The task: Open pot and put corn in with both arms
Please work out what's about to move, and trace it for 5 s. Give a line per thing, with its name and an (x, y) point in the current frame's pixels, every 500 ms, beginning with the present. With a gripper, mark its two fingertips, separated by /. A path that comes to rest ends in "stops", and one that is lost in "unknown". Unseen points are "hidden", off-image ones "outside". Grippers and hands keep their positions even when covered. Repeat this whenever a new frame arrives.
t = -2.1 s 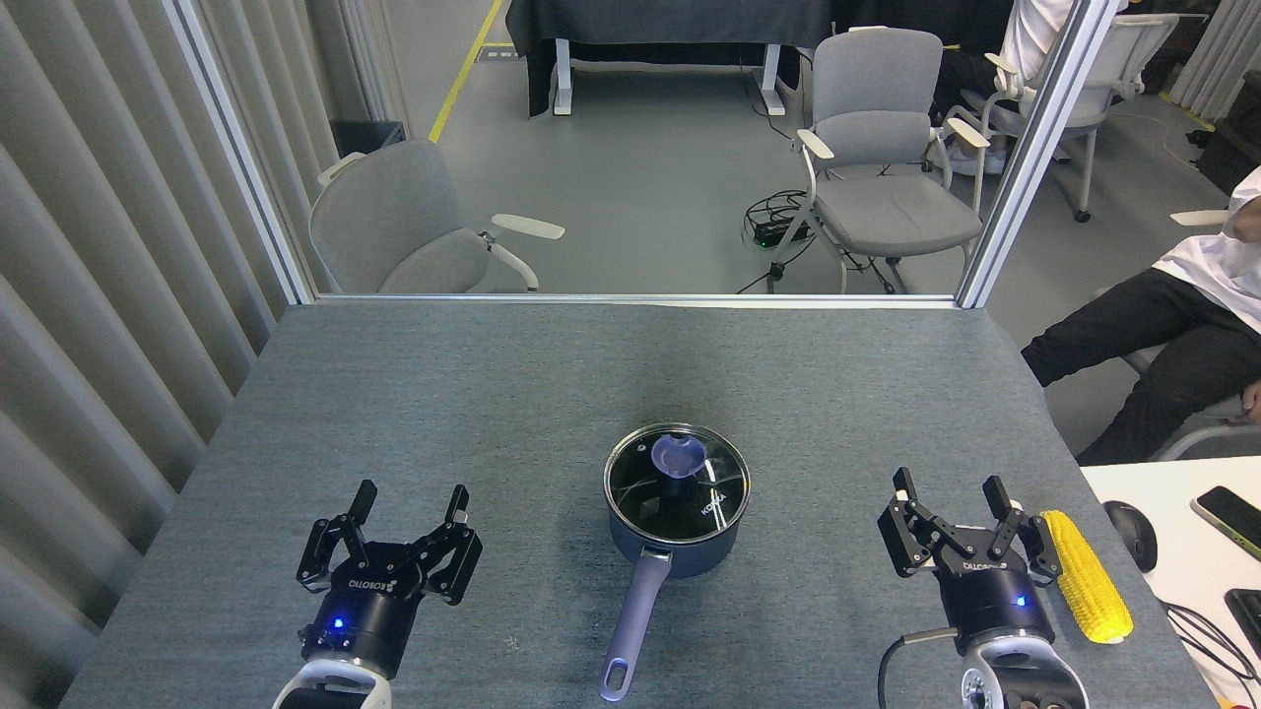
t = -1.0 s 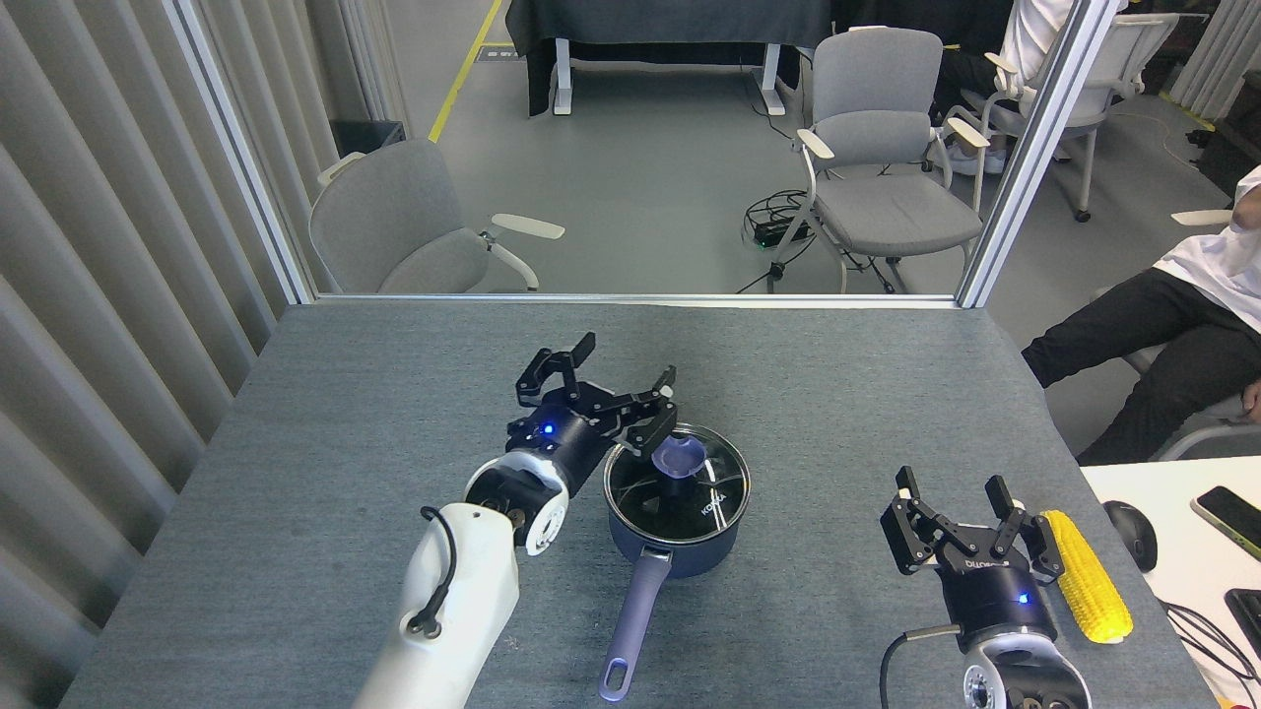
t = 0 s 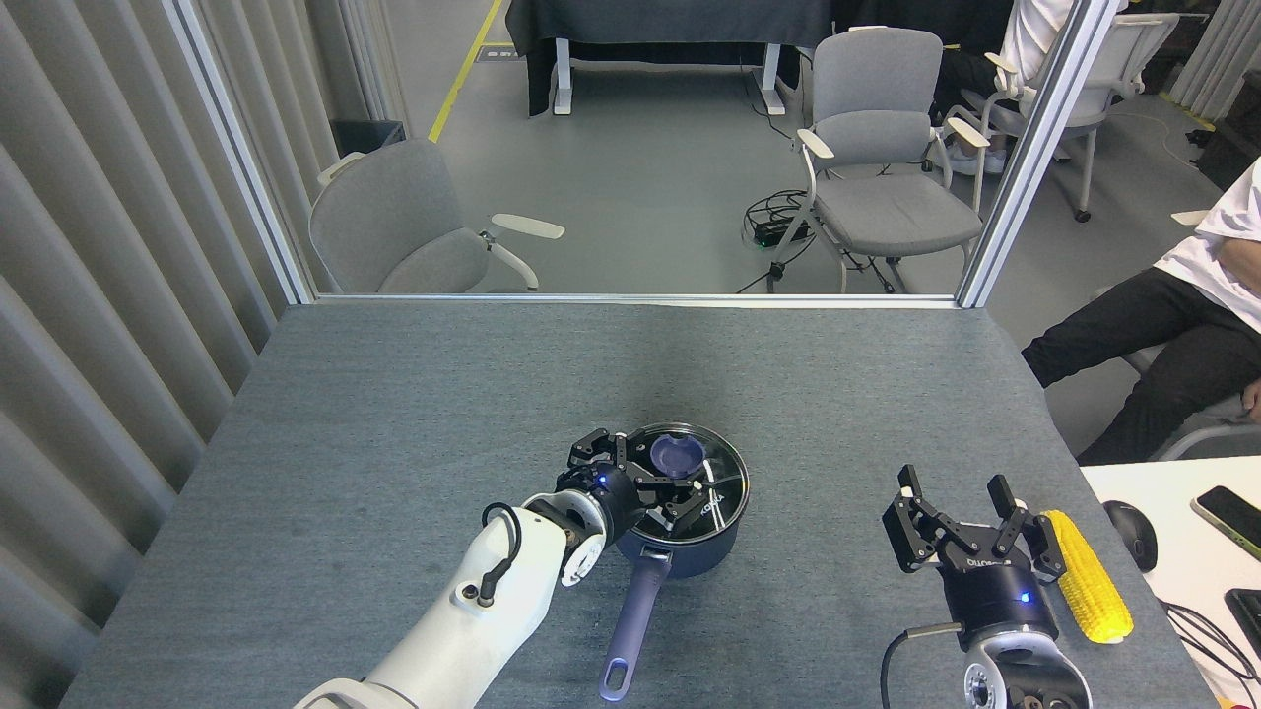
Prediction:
glass lid with blue knob: (676, 479) (671, 468) (636, 441) (417, 420) (264, 523) (250, 551) stops
robot's left gripper: (644, 435)/(698, 469) (649, 443)/(687, 467) (632, 406)/(671, 427) (373, 399)/(417, 415) (226, 519)/(275, 523) (198, 535)/(274, 538) (225, 448)/(305, 460) (338, 490)/(418, 506) (333, 493)/(413, 506) stops
robot's right gripper: (990, 482)/(909, 473) (990, 478)/(909, 470) (992, 477)/(911, 468) (995, 477)/(913, 468) (993, 479)/(911, 470) (991, 481)/(910, 472) (991, 480)/(910, 471) (990, 480)/(909, 471) (991, 480)/(910, 472) (1008, 477)/(926, 469) (1118, 482)/(1037, 482)

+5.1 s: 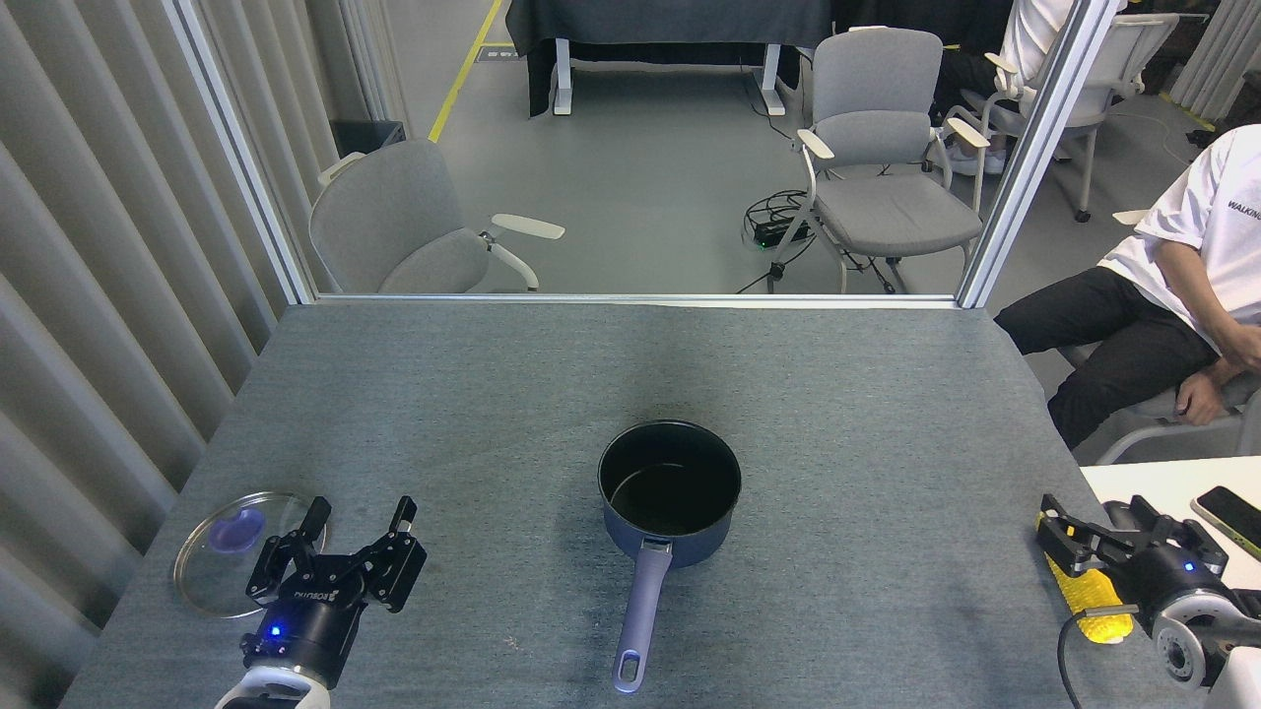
yellow corn cob: (1084, 577) (1080, 577) (1072, 572) (1033, 529) (954, 436) (755, 406) (696, 436) (681, 461) (678, 466) (668, 493) (668, 492)
robot's right gripper: (1134, 504)/(1053, 503) (1123, 556)/(1044, 554) (1076, 582)/(1043, 582) (1048, 549)/(1048, 549) (944, 434)/(944, 434) (740, 404)/(740, 404) (691, 447)/(691, 447) (689, 462)/(689, 462) (724, 467)/(656, 477) (727, 462)/(657, 470) (844, 331)/(771, 328)

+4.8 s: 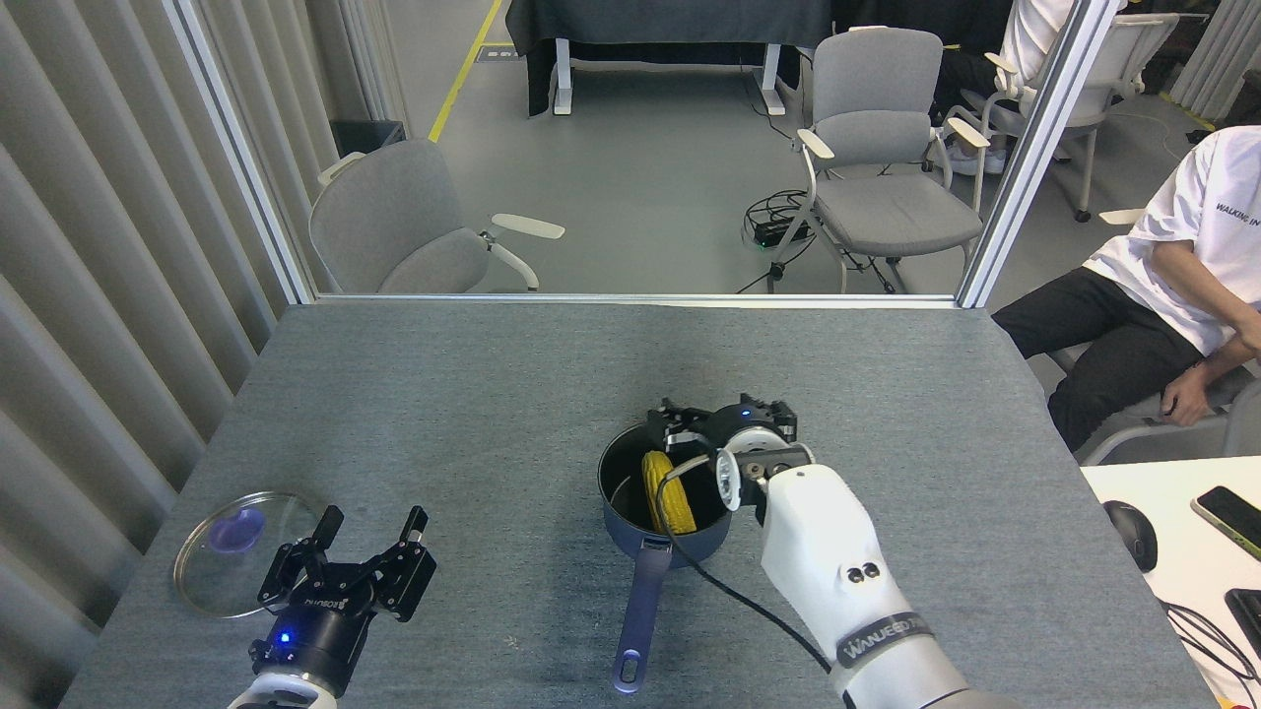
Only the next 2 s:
robot's right gripper: (747, 409)/(676, 414) (935, 364)/(863, 362) (968, 498)/(884, 495) stops

